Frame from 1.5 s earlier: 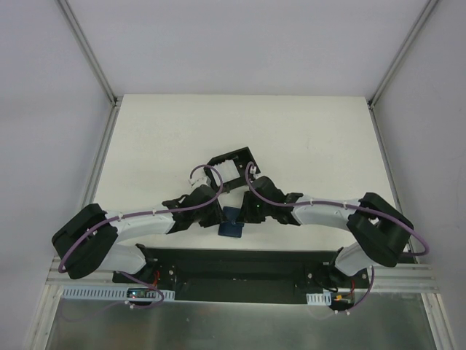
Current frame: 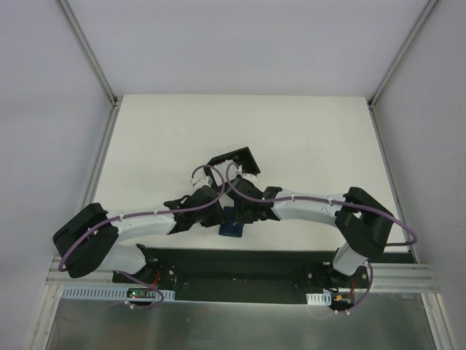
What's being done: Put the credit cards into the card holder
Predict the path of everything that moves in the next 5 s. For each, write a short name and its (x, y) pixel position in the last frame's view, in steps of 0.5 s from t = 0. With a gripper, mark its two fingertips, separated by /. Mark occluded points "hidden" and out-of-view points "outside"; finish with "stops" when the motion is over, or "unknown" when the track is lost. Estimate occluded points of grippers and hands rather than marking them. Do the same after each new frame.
robot's right gripper: (236, 220)/(237, 220) (235, 220)/(237, 220) (240, 220)/(244, 220) (241, 219)/(244, 220) (244, 216)/(248, 216) (249, 223)/(252, 223) (243, 221)/(246, 222) stops

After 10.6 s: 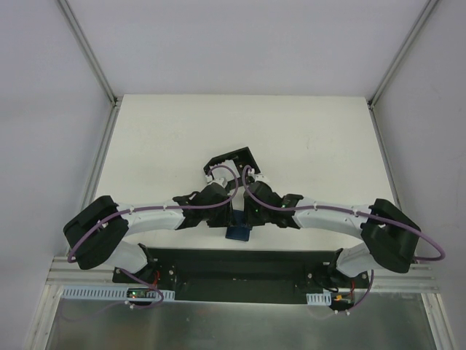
dark blue card holder: (239, 225) (239, 225) (239, 225) (238, 225) (238, 225) (238, 225) (238, 225) (238, 225) (238, 225) (243, 223) (250, 220)
robot's left gripper: (228, 224)/(236, 223) (228, 224)/(236, 224) (228, 224)/(236, 224) (228, 224)/(236, 224) (229, 224)/(236, 223) (229, 224)/(236, 224) (229, 224)/(235, 223) (227, 223)/(234, 223) (227, 224)/(234, 223) (215, 220)/(234, 219) (176, 196)/(198, 188)
robot's right gripper: (242, 221)/(245, 221) (241, 223)/(244, 223) (246, 223)/(248, 223) (243, 223)/(245, 223) (241, 223)/(243, 223) (241, 224)/(243, 224) (241, 225)/(242, 224) (242, 225)/(243, 225) (243, 226)/(244, 226) (238, 219)/(250, 218) (272, 189)/(295, 191)

